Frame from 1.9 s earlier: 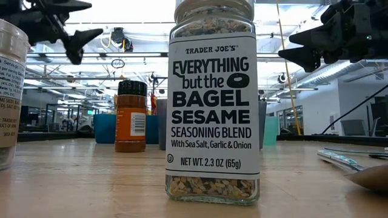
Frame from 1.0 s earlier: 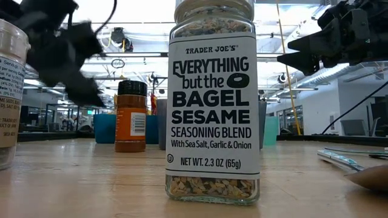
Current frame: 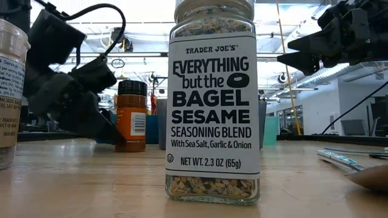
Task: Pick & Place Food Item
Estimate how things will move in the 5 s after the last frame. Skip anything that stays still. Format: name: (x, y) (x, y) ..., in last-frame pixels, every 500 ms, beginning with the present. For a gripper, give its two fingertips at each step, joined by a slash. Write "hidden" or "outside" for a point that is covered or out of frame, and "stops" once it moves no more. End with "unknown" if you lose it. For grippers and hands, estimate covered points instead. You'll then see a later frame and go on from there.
orange spice bottle with black cap: (131, 116) (135, 116) (129, 63) hidden hidden hidden hidden hidden hidden hidden hidden
robot's left gripper: (132, 146)/(126, 142) (150, 150)/(145, 150) (150, 95)/(145, 80) (190, 38)/(192, 27) (205, 82)/(210, 74) (205, 87)/(210, 80) (204, 87)/(209, 81) (204, 88)/(209, 81) (198, 55)/(204, 29) (198, 41)/(204, 11) (198, 40)/(204, 11)
robot's right gripper: (290, 39)/(281, 50) (290, 39)/(281, 50) (290, 39)/(281, 50) (289, 41)/(281, 55) (266, 33)/(261, 50) (220, 27)/(219, 42) (200, 36)/(202, 50) (201, 41)/(202, 50) (217, 33)/(217, 42) (231, 66)/(236, 66) (226, 95)/(230, 96)

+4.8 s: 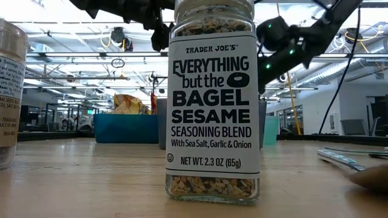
spice jar with tan label: (5, 94) (5, 94) (5, 94) (5, 94) (5, 94) (5, 94) (5, 94) (38, 81) (93, 59) (148, 38) (187, 31)
robot's left gripper: (198, 40)/(204, 11) (198, 40)/(204, 11) (198, 40)/(203, 11) (198, 40)/(204, 10) (192, 41)/outside (105, 36)/outside (51, 28)/outside (38, 81)/outside (17, 81)/outside (129, 47)/(118, 22) (197, 31)/(200, 17)
robot's right gripper: (229, 88)/(233, 89) (225, 99)/(229, 99) (232, 100)/(238, 100) (229, 95)/(238, 96) (235, 43)/(237, 49) (250, 37)/(245, 45) (255, 30)/(248, 41) (255, 28)/(248, 40) (255, 28)/(248, 40) (254, 24)/(247, 36) (241, 31)/(237, 43)

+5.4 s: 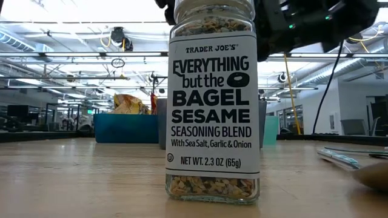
robot's left gripper: (205, 34)/(207, 22) (210, 30)/(216, 13) outside (226, 8)/outside (253, 16)/outside (272, 19)/outside (243, 17)/(252, 1) (246, 58)/(257, 49) (245, 64)/(256, 56) (246, 62)/(257, 53) (239, 50)/(252, 35)
robot's right gripper: (219, 50)/(217, 59) (213, 52)/(211, 60) (238, 31)/(239, 40) (258, 11)/(254, 25) (259, 11)/(253, 25) (260, 16)/(254, 29) (265, 24)/(256, 41) outside/(242, 9) (243, 31)/(236, 40) (243, 38)/(239, 44) (243, 27)/(240, 34)

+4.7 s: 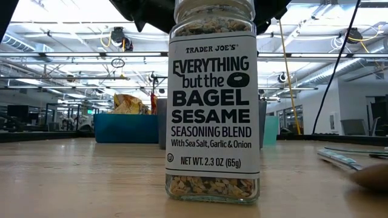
spice jar with tan label: hidden hidden (249, 34) (253, 83) hidden hidden hidden hidden hidden hidden hidden
robot's left gripper: (245, 62)/(258, 52) (226, 39)/(236, 21) (210, 40)/(216, 25) (202, 61)/(210, 46) (201, 63)/(208, 49) (200, 64)/(208, 50) (196, 72)/(203, 56) (186, 69)/(183, 31) (149, 68)/(126, 5) (170, 137)/(148, 124) (208, 157)/(177, 176)
robot's right gripper: (242, 38)/(239, 43) (247, 16)/(244, 24) (256, 18)/(259, 22) (254, 71)/(260, 72) (252, 98)/(258, 98) (250, 102)/(257, 101) (250, 68)/(257, 71) (273, 1)/(264, 21) outside outside outside

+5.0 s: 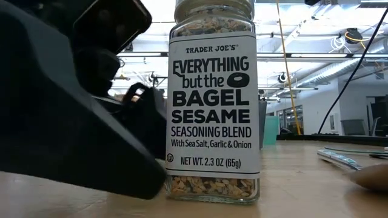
bagel seasoning jar with white label: (213, 97) (221, 97) (229, 96) (228, 96) (229, 96) (227, 81) (214, 41) (214, 57) (214, 63) (213, 67) (214, 84)
robot's left gripper: (208, 157)/(177, 176) (223, 149)/(217, 155) (235, 131)/(238, 124) (275, 153)/(310, 158) (261, 171)/(277, 209) (262, 175)/(270, 196) (229, 89)/(236, 76) (220, 89)/(226, 81) (217, 96)/(222, 91) (216, 97)/(222, 92) (212, 87)/(220, 77)
robot's right gripper: outside outside outside outside outside outside outside outside/(265, 12) (230, 35)/(227, 51) (223, 46)/(221, 58) (225, 41)/(223, 49)

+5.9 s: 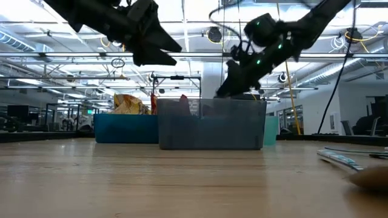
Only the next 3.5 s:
robot's right gripper: (225, 85)/(230, 86) (221, 100)/(225, 99) (216, 98)/(226, 98) (225, 58)/(227, 61) (326, 44)/(304, 59) outside outside outside

